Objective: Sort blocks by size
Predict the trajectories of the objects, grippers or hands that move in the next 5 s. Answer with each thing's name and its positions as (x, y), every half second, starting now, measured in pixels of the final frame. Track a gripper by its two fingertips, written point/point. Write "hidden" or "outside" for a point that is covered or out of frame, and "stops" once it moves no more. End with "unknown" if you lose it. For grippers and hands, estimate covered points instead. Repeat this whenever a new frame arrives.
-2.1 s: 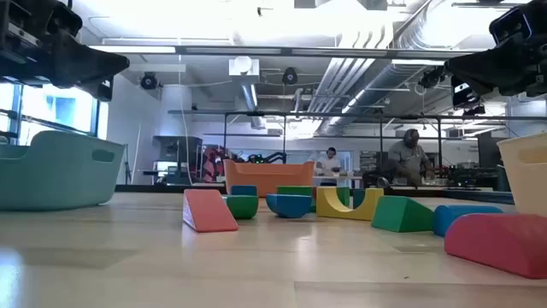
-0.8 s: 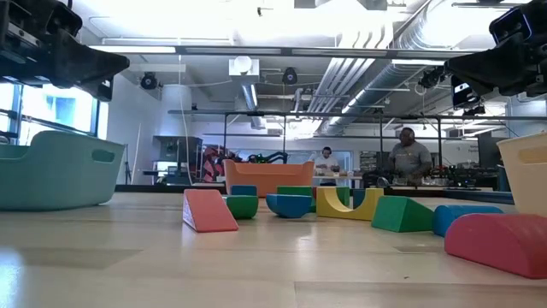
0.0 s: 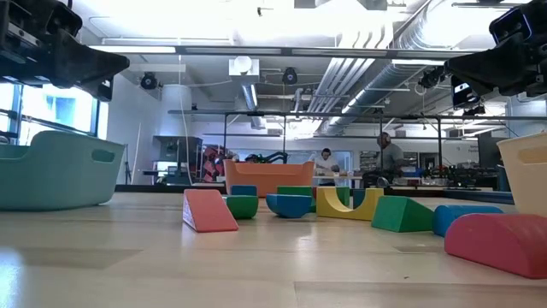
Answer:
blue rectangular block: (244, 195) (244, 195) (244, 195) (244, 195) (244, 195) (244, 195) (187, 195) (179, 195) (176, 196) (186, 137) (86, 77)
robot's left gripper: (128, 62)/(128, 62) (128, 56)/(128, 56) (129, 17)/(129, 17) (198, 42)/(198, 42) (254, 137)/(251, 132) (251, 186)/(256, 185) (251, 190)/(256, 189) (201, 156)/(199, 155) (183, 202)/(175, 207) (208, 162)/(207, 163) (61, 44)/(61, 44)

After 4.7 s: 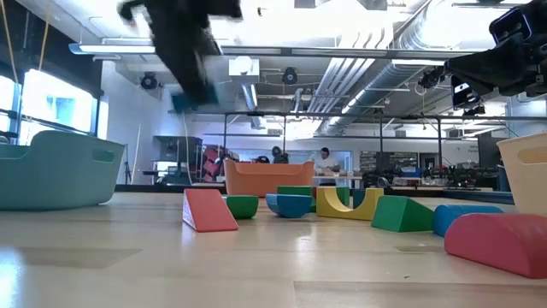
blue rectangular block: (195, 98) (14, 63) hidden hidden hidden hidden hidden hidden hidden hidden hidden
robot's left gripper: (199, 94)/(199, 94) outside (21, 159)/(21, 159) (54, 174)/(49, 177) (43, 129)/(33, 124) (191, 38)/(185, 23) (267, 6)/outside (280, 24)/(282, 7) (272, 84)/(277, 79) (270, 110)/(271, 105) (258, 128)/(254, 123)
robot's right gripper: (447, 67)/(447, 67) (447, 67)/(447, 67) (447, 67)/(447, 67) (447, 67)/(447, 67) (447, 67)/(447, 67) (447, 67)/(447, 67) (447, 67)/(447, 67) (437, 23)/(437, 23) (422, 26)/(420, 28) (355, 46)/(352, 56) (327, 30)/(324, 44)

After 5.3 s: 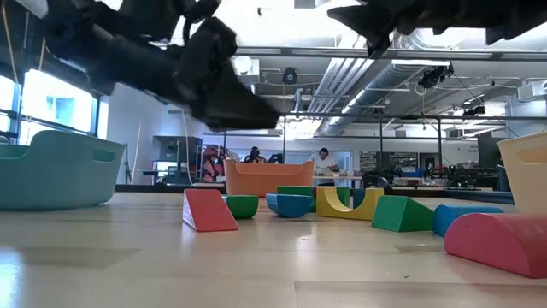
green rectangular block: (294, 198) (294, 198) (294, 198) (291, 178) (285, 145) (271, 124) hidden hidden hidden hidden hidden
robot's left gripper: (281, 125)/(284, 116) (295, 176)/(301, 171) (286, 191)/(292, 189) (295, 206)/(300, 205) (301, 179)/(303, 178) (266, 99)/(268, 98) (265, 169)/(268, 169) (264, 175)/(269, 176) (259, 146)/(266, 147) (284, 99)/(288, 97) (273, 72)/(279, 69)
robot's right gripper: outside/(330, 9) outside/(339, 12) outside/(342, 19) (354, 2)/(343, 22) (355, 4)/(344, 23) outside/(344, 18) outside/(343, 16) outside/(343, 20) (356, 7)/(345, 27) (372, 53)/(356, 65) (409, 123)/(373, 138)

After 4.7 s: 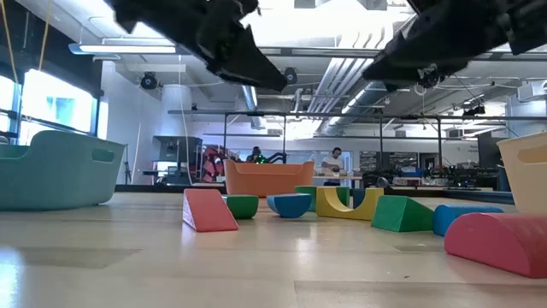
green triangular block: (403, 215) (402, 214) (402, 214) (425, 154) (459, 65) hidden hidden hidden hidden hidden hidden
blue rounded block: (469, 222) (476, 222) (482, 222) stops
robot's left gripper: (285, 85)/(287, 82) (273, 70)/(279, 67) (268, 79)/(273, 78) (269, 75)/(274, 74) (269, 76)/(274, 75) (270, 75)/(275, 73) (271, 73)/(276, 71) (269, 71)/(272, 70) (202, 113)/(192, 111) (279, 151)/(278, 147) (323, 172)/(325, 172)
robot's right gripper: (391, 64)/(367, 78) (416, 169)/(372, 177) (410, 220)/(379, 218) (387, 199)/(372, 198) outside/(534, 71) outside outside outside/(417, 22) (307, 6)/(307, 32) outside outside

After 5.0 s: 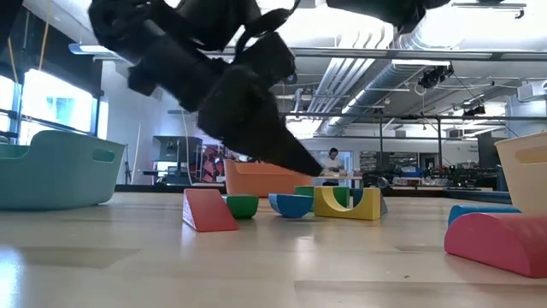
yellow arch block: (347, 204) (354, 204) (354, 204) (353, 204) (347, 204) (343, 178) (245, 108) hidden hidden hidden hidden
green arch block: (323, 198) (323, 198) (327, 200) (331, 200) (336, 200) stops
robot's left gripper: (323, 172)/(325, 172) (327, 193)/(337, 189) (327, 199)/(335, 196) (334, 187)/(342, 184) (347, 205)/(355, 203) (340, 183)/(340, 183) (260, 98)/(260, 98) (76, 73)/(76, 73) (44, 134)/(43, 136) (39, 129)/(33, 136) (124, 60)/(121, 60)
robot's right gripper: outside outside outside outside outside outside outside outside/(334, 13) outside/(313, 11) outside/(305, 6) (346, 27)/(347, 46)

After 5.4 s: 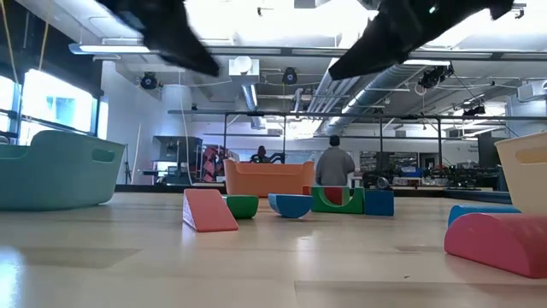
blue half-round block: (291, 205) (291, 205) (291, 205) (291, 205) (291, 205) (291, 205) (291, 205) (291, 180) (292, 135) (317, 53) (349, 56)
robot's left gripper: (225, 73)/(225, 68) (250, 64)/(254, 63) (245, 70)/(251, 68) (270, 84)/(272, 80) (224, 78)/(224, 68) (247, 132)/(254, 129) (254, 144)/(262, 141) (253, 145)/(261, 143) (280, 91)/(284, 92) (312, 22)/(315, 39) (272, 52)/(284, 64)
robot's right gripper: (329, 75)/(331, 78) (318, 90)/(322, 87) (316, 103)/(319, 102) (315, 114)/(307, 118) (334, 92)/(320, 105) (298, 154)/(281, 156) (300, 199)/(285, 200) (295, 210)/(287, 210) (295, 132)/(289, 135) (328, 49)/(315, 65) (349, 62)/(344, 66)

